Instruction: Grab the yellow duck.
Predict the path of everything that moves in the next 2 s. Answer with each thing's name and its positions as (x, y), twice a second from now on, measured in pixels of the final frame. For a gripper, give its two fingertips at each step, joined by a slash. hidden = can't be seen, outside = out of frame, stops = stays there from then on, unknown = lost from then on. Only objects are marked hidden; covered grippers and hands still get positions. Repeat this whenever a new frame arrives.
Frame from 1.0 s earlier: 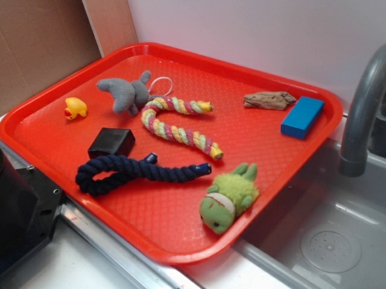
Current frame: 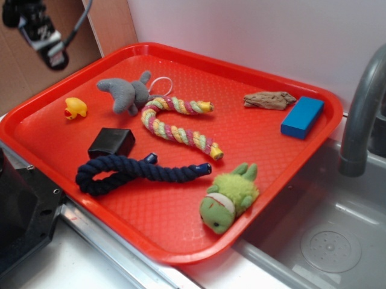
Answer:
yellow rubber duck: (76, 108) (76, 108) (76, 108) hidden (88, 4)
robot's right gripper: (41, 42)/(61, 59) (54, 84)/(69, 104) (70, 105)/(81, 124) (71, 88)/(82, 104) (87, 9)/(110, 21)

